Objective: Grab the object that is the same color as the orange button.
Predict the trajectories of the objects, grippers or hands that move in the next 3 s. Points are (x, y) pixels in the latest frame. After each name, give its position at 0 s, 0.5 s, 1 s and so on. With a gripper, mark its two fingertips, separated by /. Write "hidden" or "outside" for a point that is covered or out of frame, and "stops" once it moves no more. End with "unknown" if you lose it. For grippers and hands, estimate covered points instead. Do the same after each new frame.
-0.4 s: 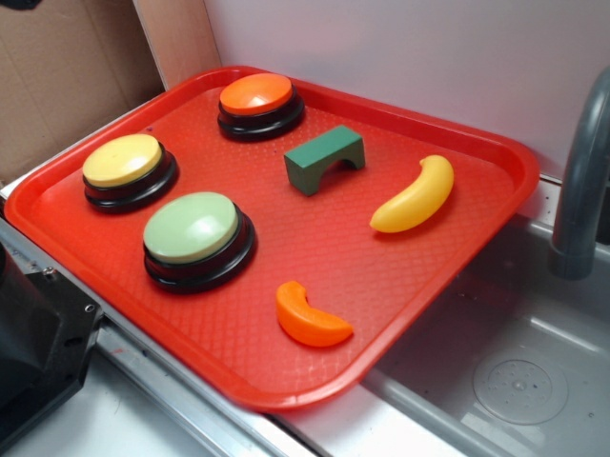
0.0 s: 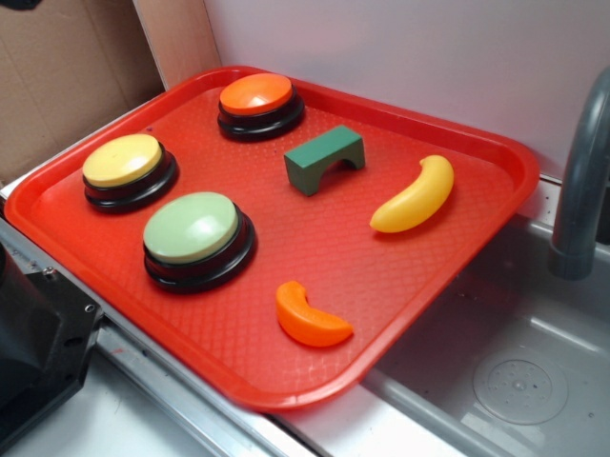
orange toy fruit slice: (310, 320) (310, 320) (310, 320) (310, 320) (310, 320) (305, 316) (278, 299)
robot's right gripper: outside/(29, 13) (108, 27)/(121, 80) (243, 150)/(199, 234) (304, 230)/(250, 301) (341, 295)/(285, 358) (352, 328)/(308, 379) (337, 315)/(312, 352)

